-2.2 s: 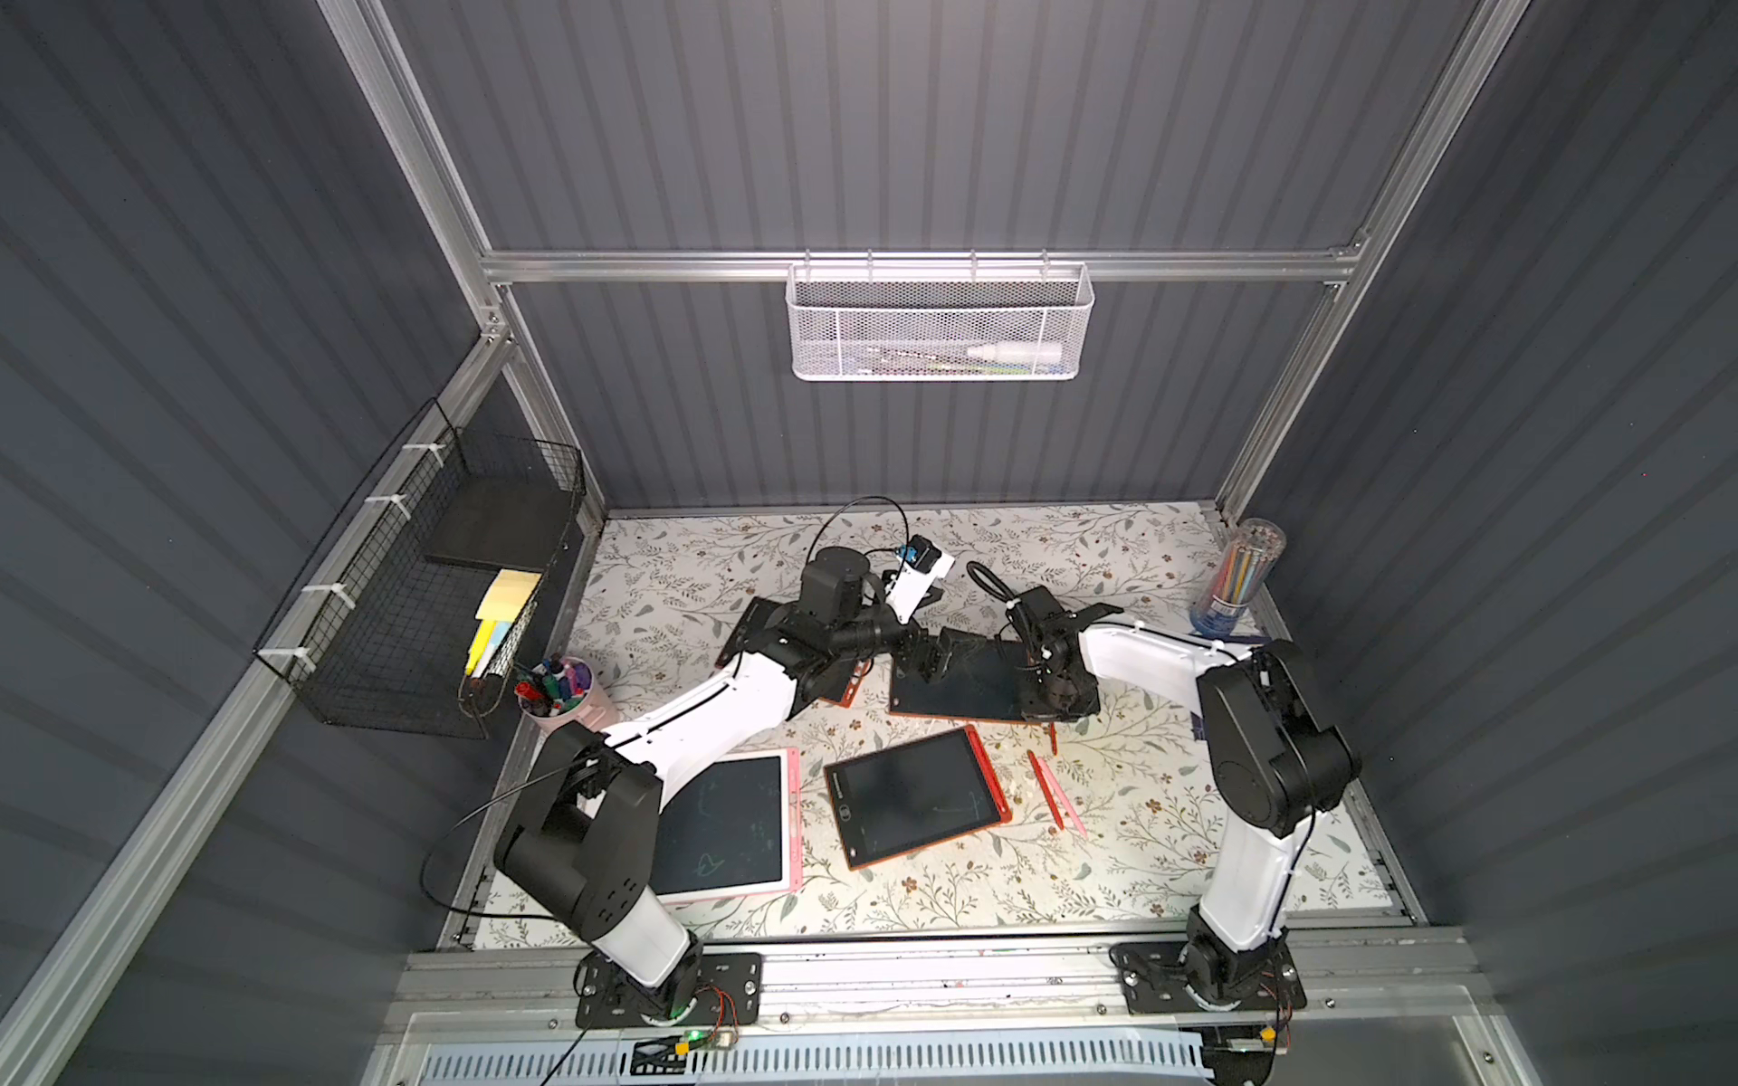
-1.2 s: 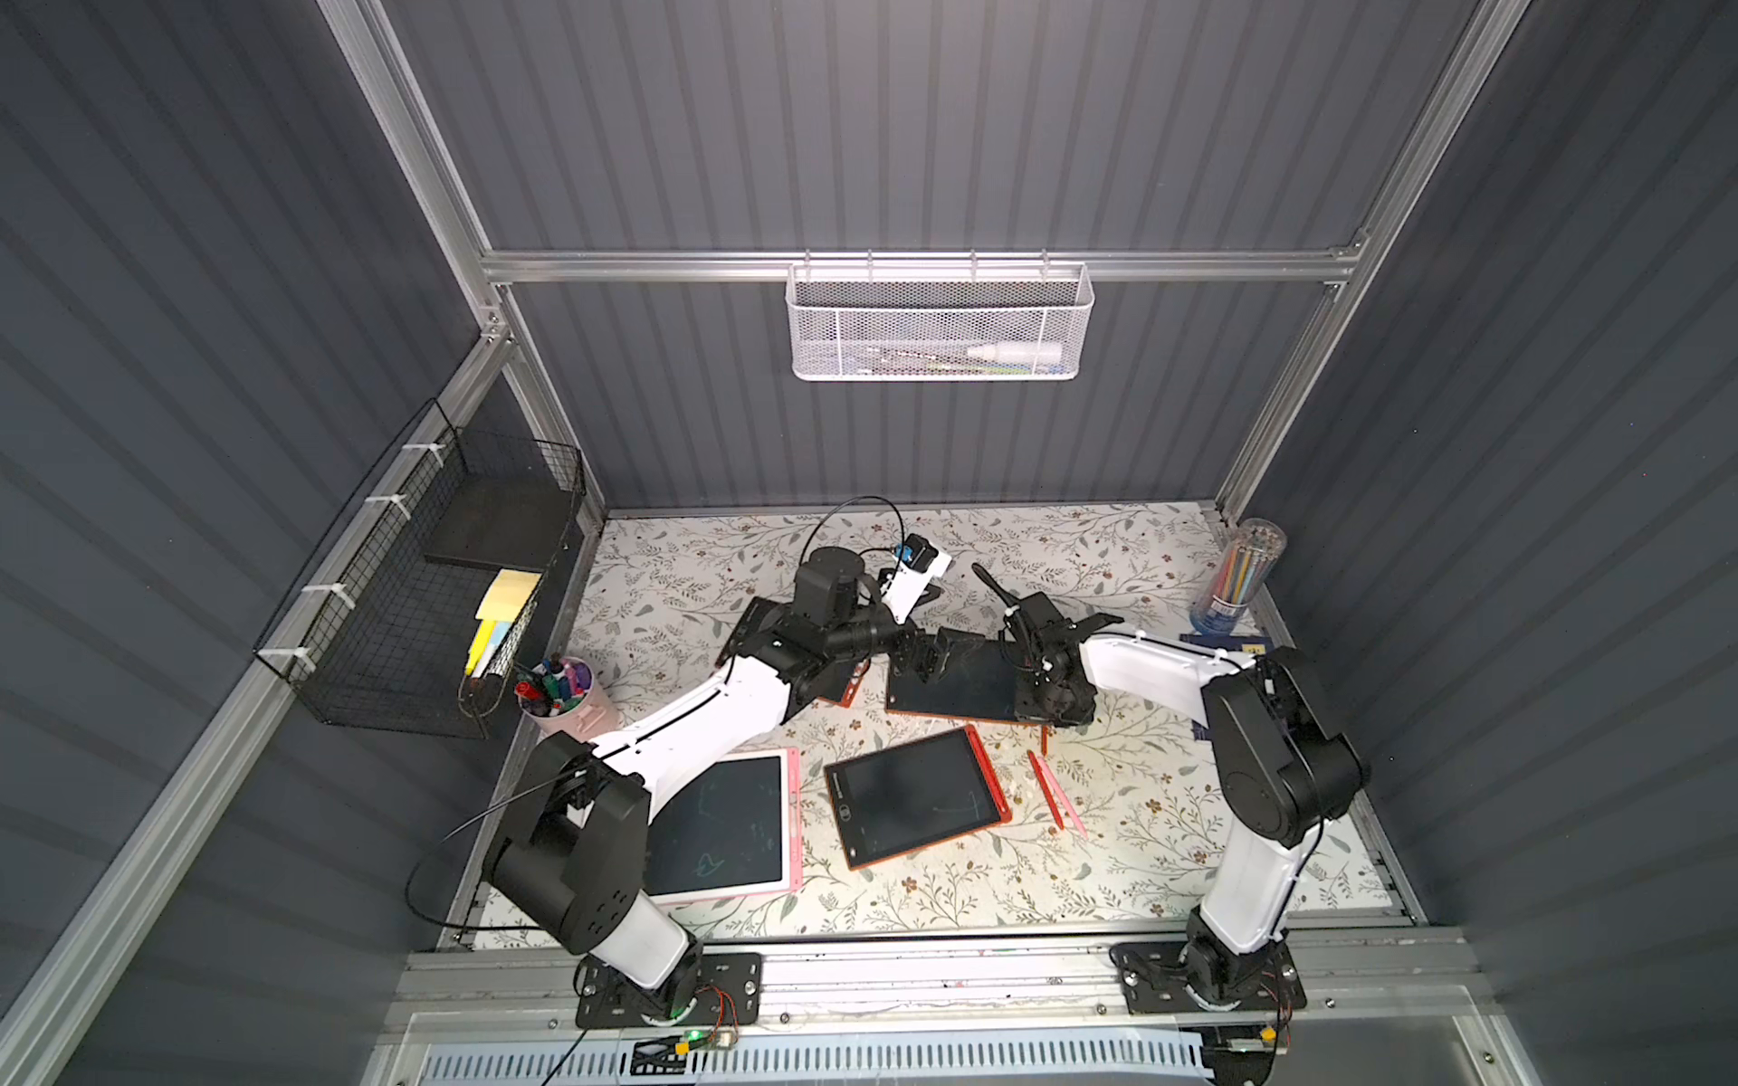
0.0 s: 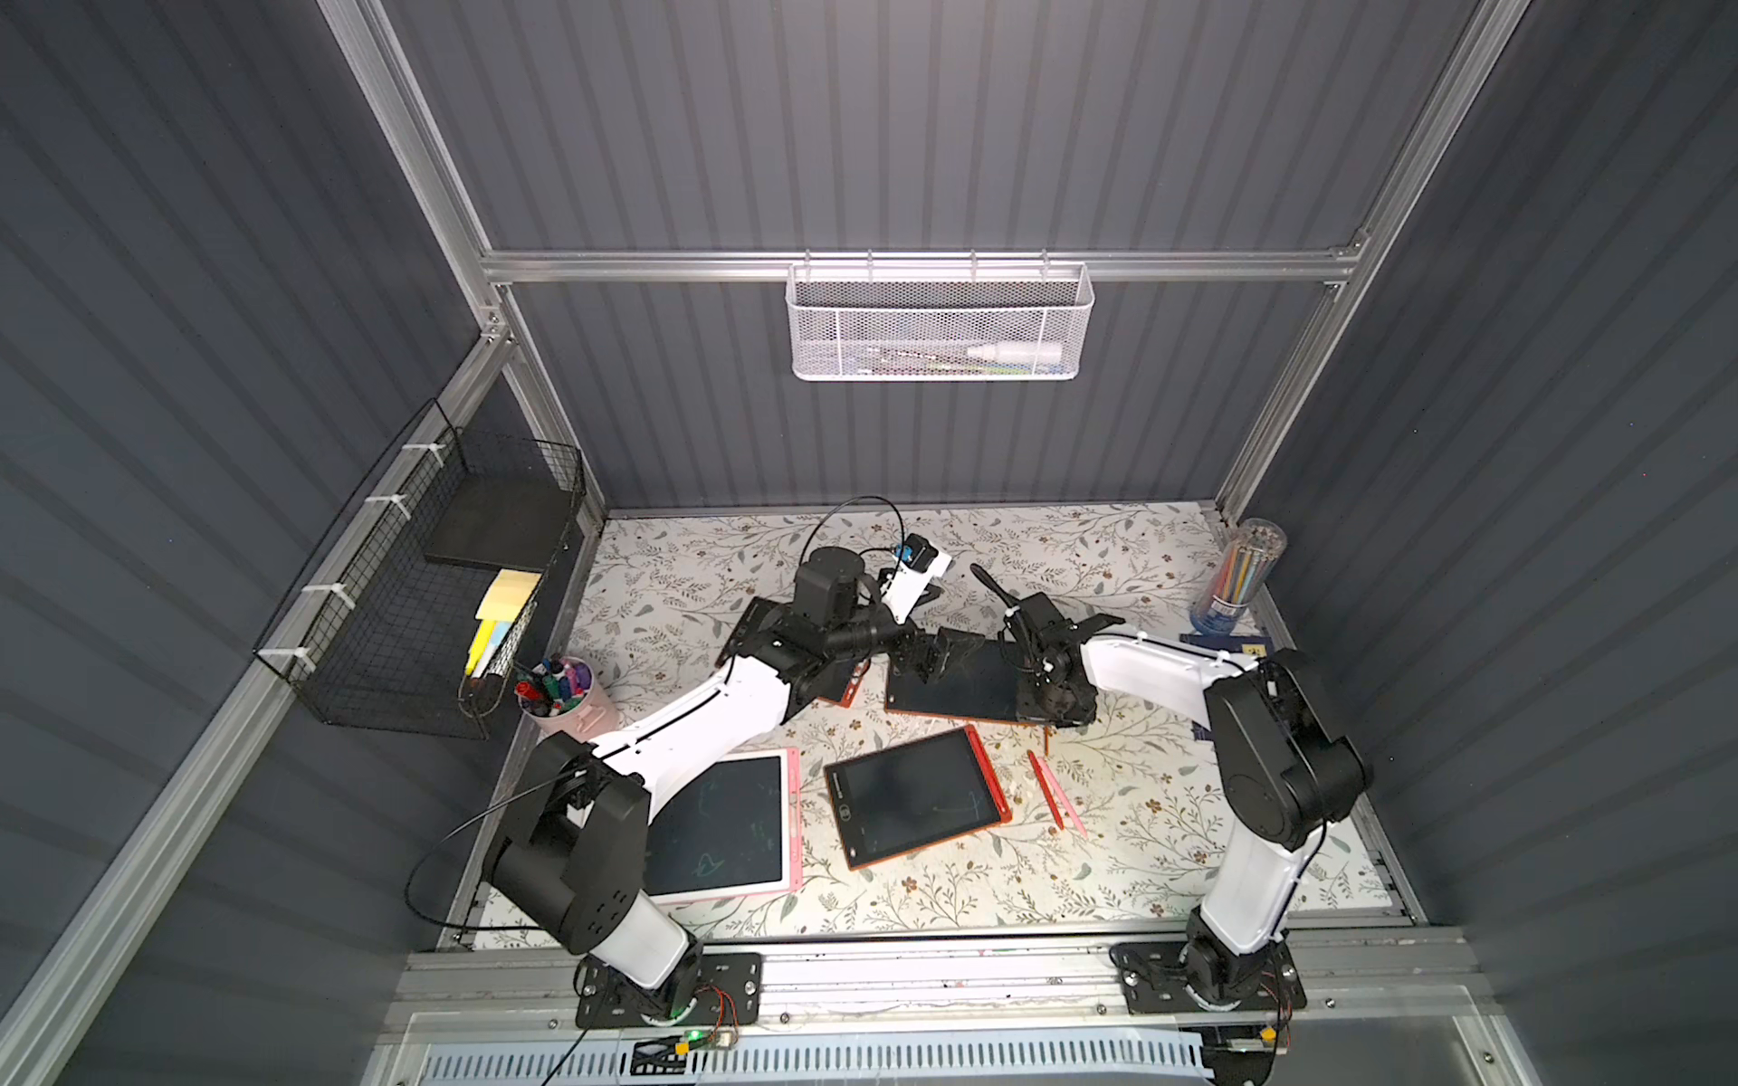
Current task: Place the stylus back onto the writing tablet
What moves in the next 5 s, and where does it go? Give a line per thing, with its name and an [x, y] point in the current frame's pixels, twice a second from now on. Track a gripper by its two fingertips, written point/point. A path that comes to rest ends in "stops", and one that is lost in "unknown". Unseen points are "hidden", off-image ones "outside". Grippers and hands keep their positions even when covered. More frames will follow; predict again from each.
red stylus: [1046, 719] [1044, 719] [1038, 705] [1034, 693] stops
right gripper: [1035, 719]/[1054, 719] [1033, 719]/[1054, 719] [1028, 709]/[1050, 709] [1024, 692]/[1046, 692] [1021, 676]/[1043, 676] [1023, 676]/[1045, 676] [1040, 679]/[1057, 679] [1046, 688]/[1061, 689] [1032, 694]/[1049, 697] [1028, 681]/[1044, 684] [1025, 669]/[1042, 672]

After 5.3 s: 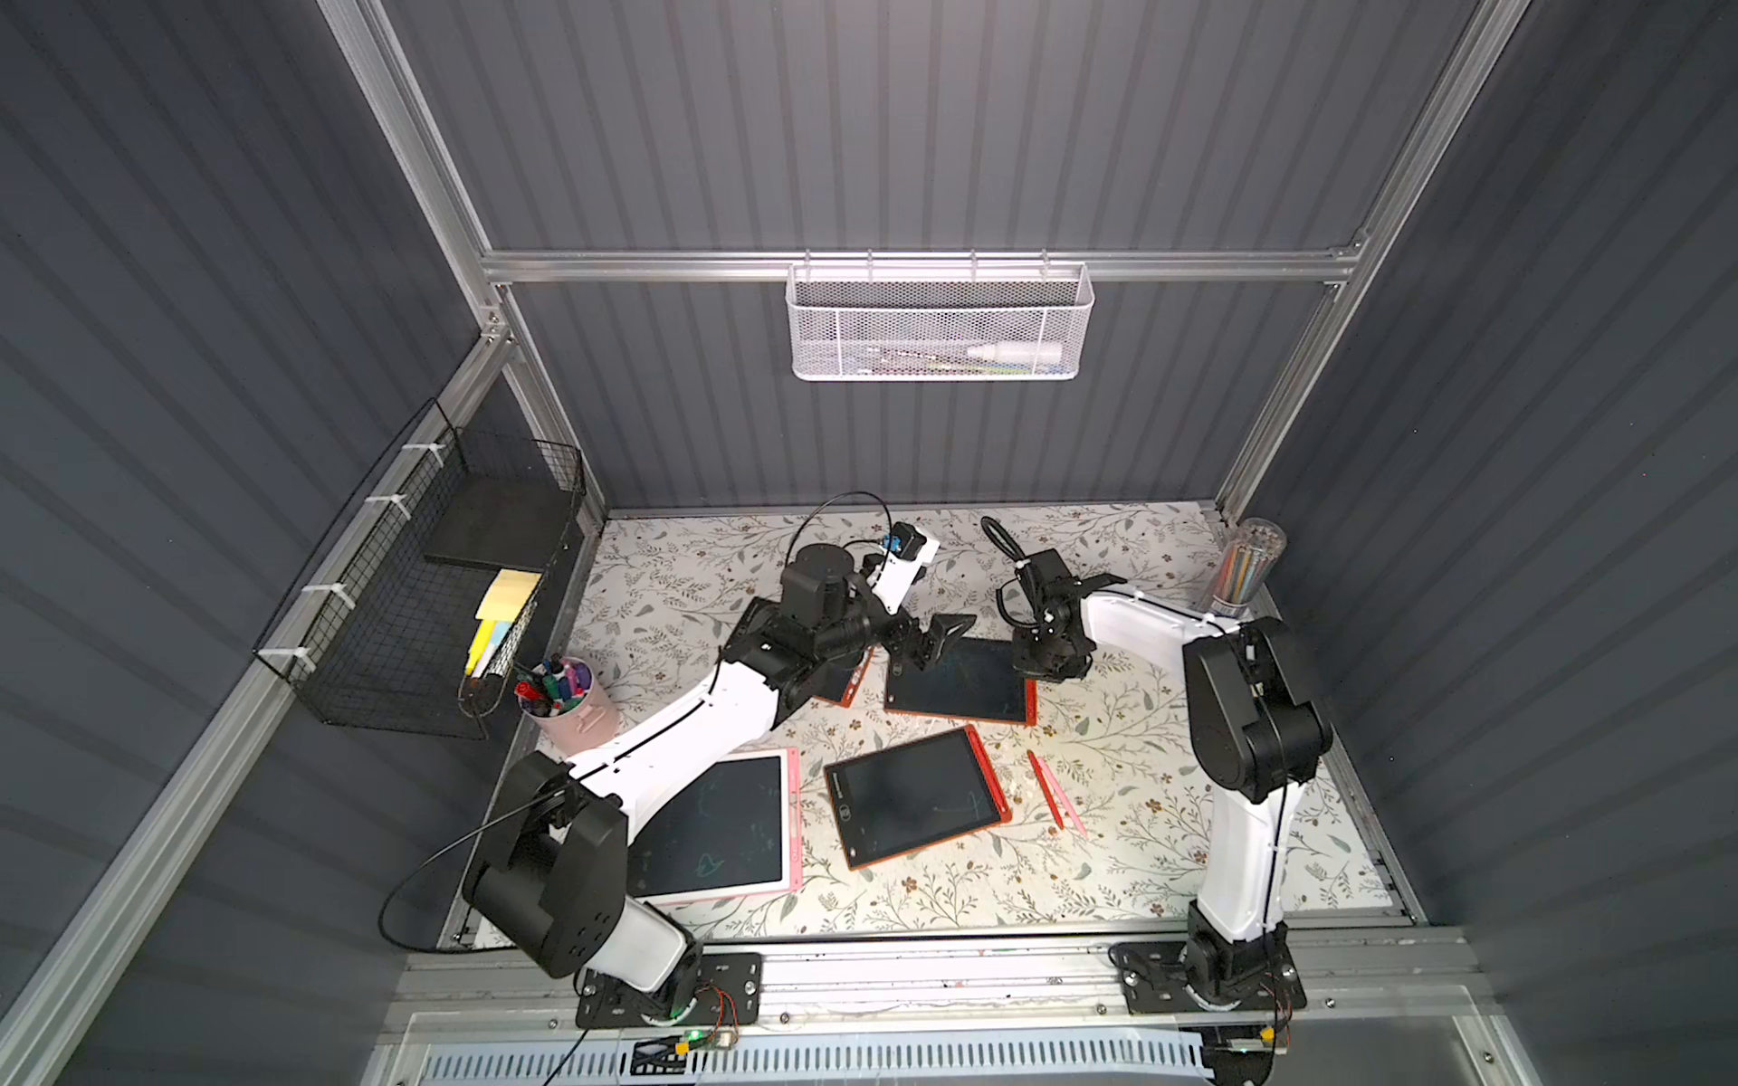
red stylus: [1032, 687] [1032, 687] [1032, 687] [1032, 687] hidden hidden hidden hidden [1070, 633] hidden hidden
red-framed writing tablet: [961, 679] [961, 679] [961, 679] [961, 679] [961, 678] [961, 677] [967, 671] [980, 659] [999, 640] stops
left gripper: [923, 668]/[975, 619] [919, 666]/[971, 613] [909, 667]/[951, 609] [906, 673]/[939, 617] [905, 686]/[929, 636] [903, 702]/[917, 658] [909, 706]/[917, 665] [927, 692]/[935, 652] [947, 667]/[955, 628] [929, 649]/[941, 609] [884, 639]/[902, 598]
right gripper: [1024, 671]/[1040, 673] [1018, 677]/[1034, 679] [1016, 710]/[1028, 691] [999, 727]/[1012, 691] [984, 726]/[1001, 689] [973, 724]/[995, 688] [977, 714]/[997, 678] [1001, 693]/[1010, 657] [1036, 665]/[1035, 631] [1027, 653]/[1018, 622] [983, 657]/[966, 626]

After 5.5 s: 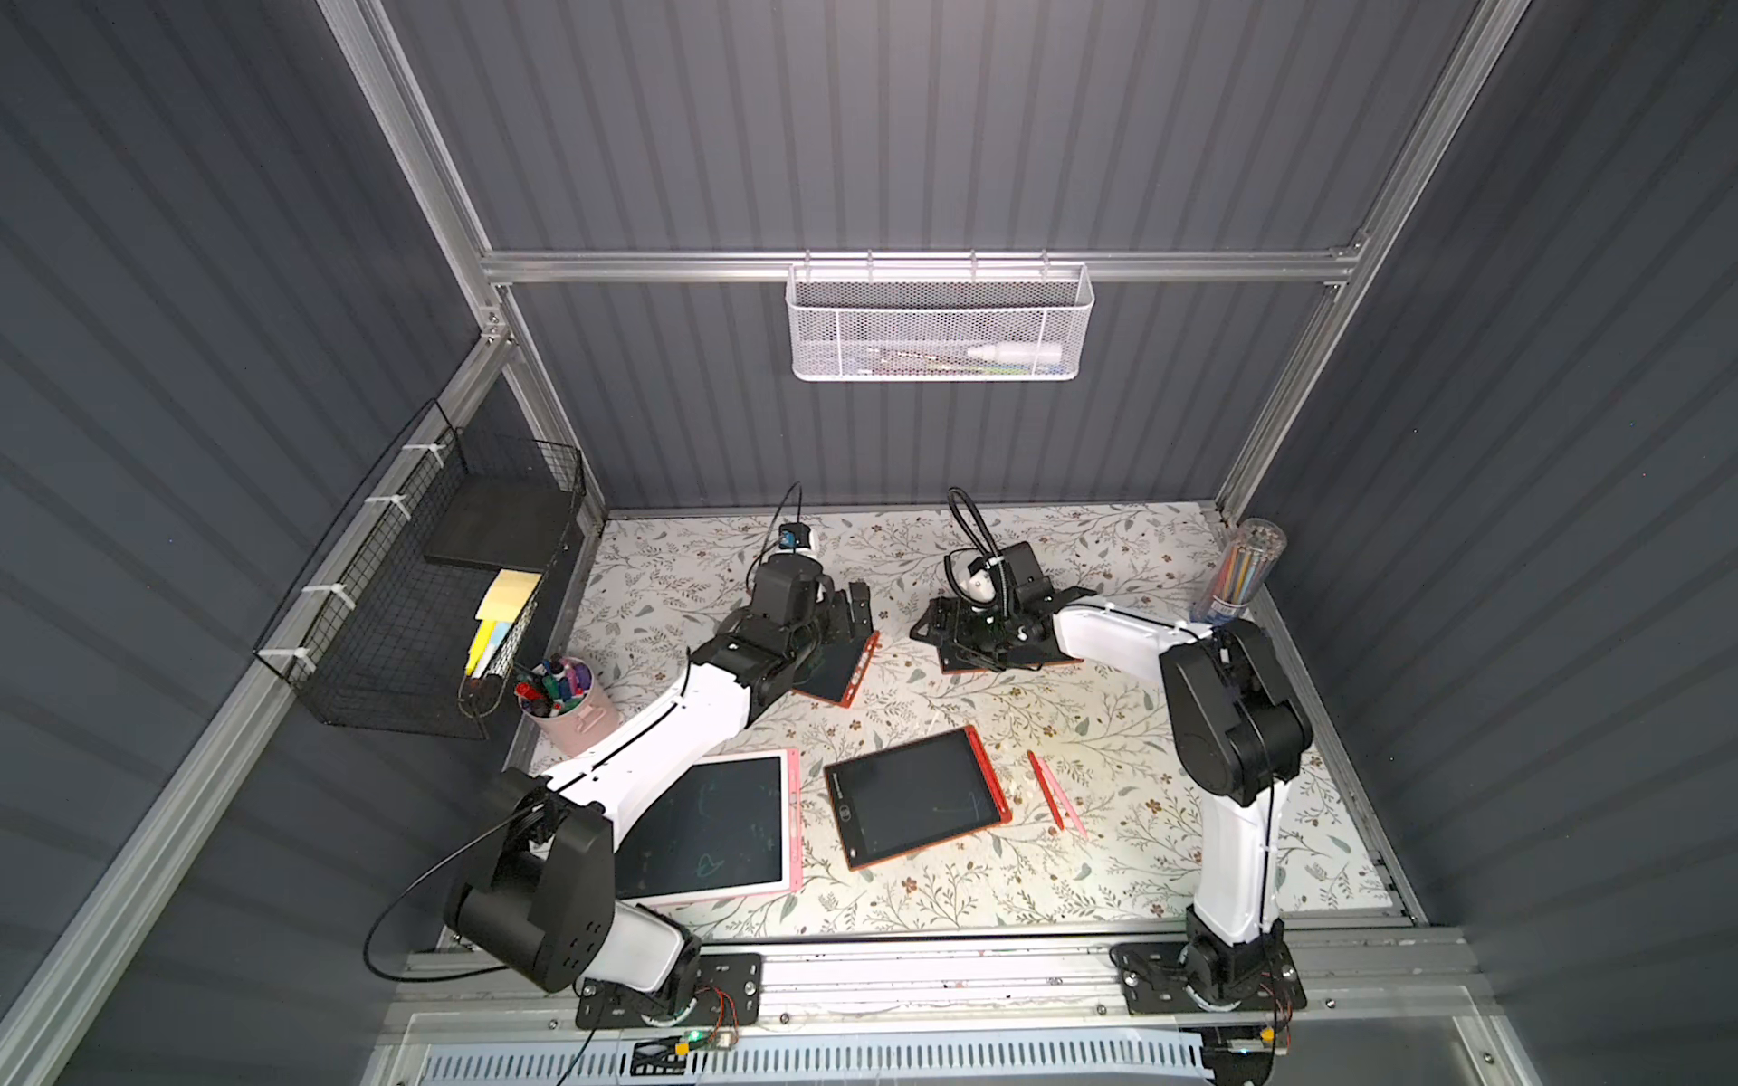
red stylus: hidden hidden [1106, 609] [1143, 597] stops
red-framed writing tablet: [1008, 630] [1016, 628] [1045, 621] [1083, 611] stops
left gripper: [839, 630]/[864, 586] [844, 668]/[860, 616] [848, 678]/[859, 627] [855, 703]/[861, 654] [850, 763]/[866, 719] [880, 798]/[888, 752] [885, 823]/[894, 782] [907, 844]/[912, 801] [912, 853]/[919, 808] [923, 846]/[930, 798] [929, 824]/[934, 776]
right gripper: [940, 660]/[915, 630] [916, 647]/[898, 627] [936, 647]/[930, 617] [975, 641]/[980, 605] [1013, 744]/[1013, 703] [1013, 763]/[1013, 725] [980, 768]/[972, 736] [978, 774]/[964, 741] [987, 778]/[973, 743] [999, 794]/[986, 753] [1001, 813]/[993, 768]

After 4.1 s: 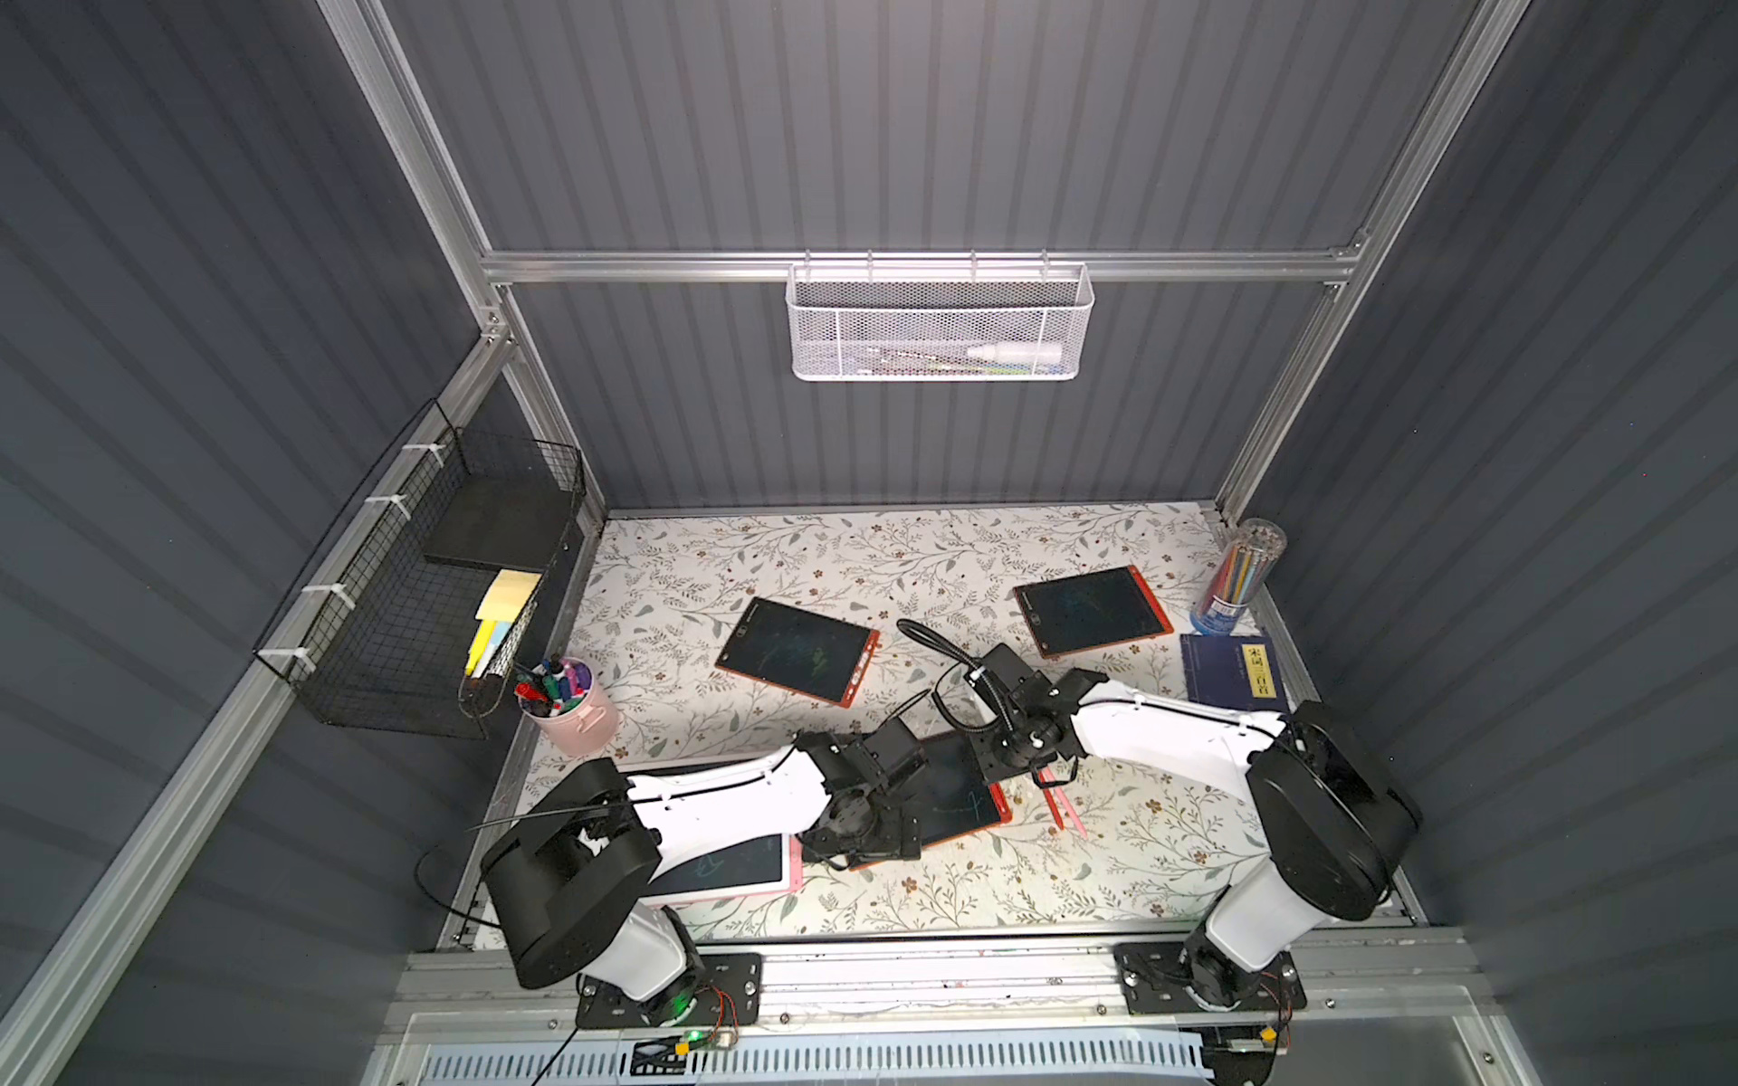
red-framed writing tablet: [918, 795] [934, 786] [946, 772] [955, 744] [960, 699] [963, 662] [967, 637] [967, 619] stops
left gripper: [912, 855]/[921, 809] [926, 844]/[932, 795] [929, 818]/[934, 771] [932, 781]/[936, 735] [934, 728]/[936, 684] [932, 677]/[934, 638] [939, 641]/[939, 605] [934, 614]/[934, 578] [926, 600]/[925, 563] [828, 577]/[839, 546] [762, 574]/[781, 548]
right gripper: [988, 779]/[975, 744] [1002, 797]/[988, 755] [1000, 816]/[994, 771] [989, 809]/[989, 763] [978, 757]/[979, 716] [976, 713]/[979, 676] [973, 685]/[978, 650] [978, 660]/[980, 627] [975, 667]/[983, 634] [964, 678]/[981, 647] [950, 682]/[971, 652]

